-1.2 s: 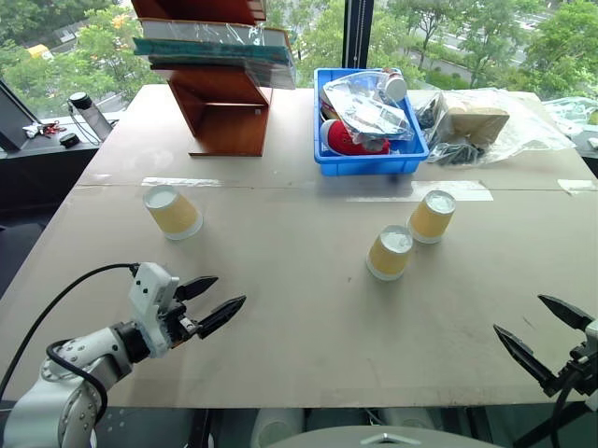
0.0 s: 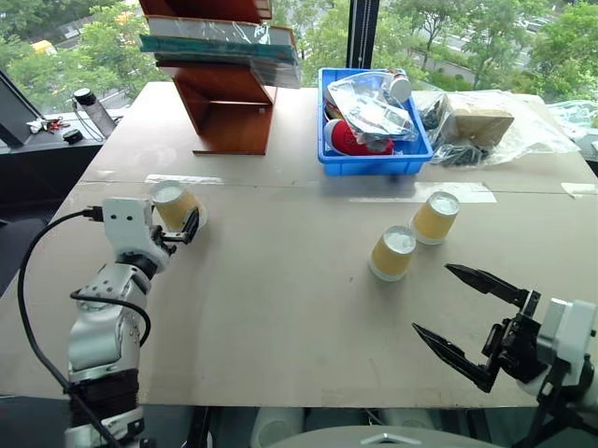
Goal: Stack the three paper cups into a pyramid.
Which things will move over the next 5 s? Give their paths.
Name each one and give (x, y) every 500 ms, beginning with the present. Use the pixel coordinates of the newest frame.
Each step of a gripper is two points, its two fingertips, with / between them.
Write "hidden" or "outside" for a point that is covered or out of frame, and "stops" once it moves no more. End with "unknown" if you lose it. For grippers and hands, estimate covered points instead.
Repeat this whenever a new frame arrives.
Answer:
yellow paper cup: (178, 207) (187, 203) (232, 228) (305, 268) (319, 273) stops
yellow paper cup: (392, 253) (392, 253) (392, 253) (392, 253) (392, 253) (392, 253) (392, 253) (392, 253) (392, 250) (387, 252) (374, 263)
left gripper: (198, 207)/(152, 204) (201, 195)/(163, 194) (243, 221)/(215, 209) (318, 272)/(299, 242) (327, 287)/(313, 248) (289, 301)/(283, 256) (264, 311)/(263, 262) (259, 317)/(258, 266) (257, 308)/(254, 257) (254, 304)/(250, 254) (244, 311)/(245, 260)
right gripper: (412, 323)/(445, 266) (417, 324)/(451, 269) (419, 328)/(455, 275) (419, 335)/(459, 285) (417, 328)/(460, 282) (412, 296)/(453, 260) (403, 270)/(441, 242) (387, 254)/(422, 231) (382, 248)/(411, 230) (376, 252)/(402, 234) (364, 267)/(388, 243)

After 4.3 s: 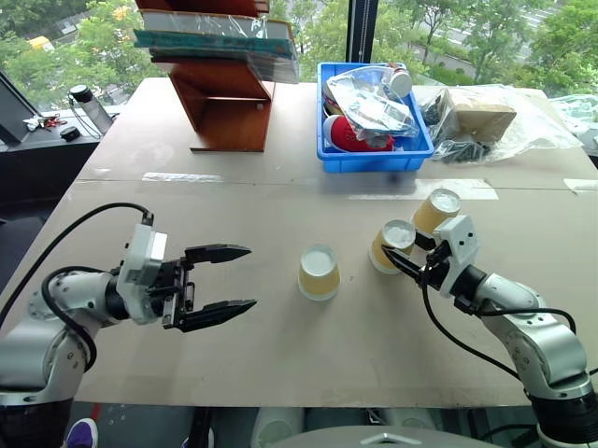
yellow paper cup: (392, 247) (380, 259) (367, 270) (362, 274) stops
yellow paper cup: (434, 217) (434, 217) (434, 217) (434, 217) (434, 217) (434, 217) (434, 217) (434, 214) (388, 185) (345, 231) (343, 242)
left gripper: (258, 301)/(252, 251) (248, 308)/(247, 257) (238, 315)/(241, 264) (234, 319)/(239, 267) (243, 304)/(247, 251) (249, 304)/(252, 251) (249, 304)/(251, 252) (250, 305)/(252, 252) (249, 303)/(250, 251) (247, 309)/(249, 258) (243, 313)/(244, 261)
right gripper: (381, 245)/(407, 231) (369, 261)/(393, 239) (357, 276)/(379, 248) (362, 273)/(386, 232) (421, 214)/(459, 188) (429, 202)/(469, 186) (421, 206)/(458, 192) (423, 206)/(454, 195) (375, 185)/(407, 159) (332, 238)/(356, 197) (328, 247)/(349, 208)

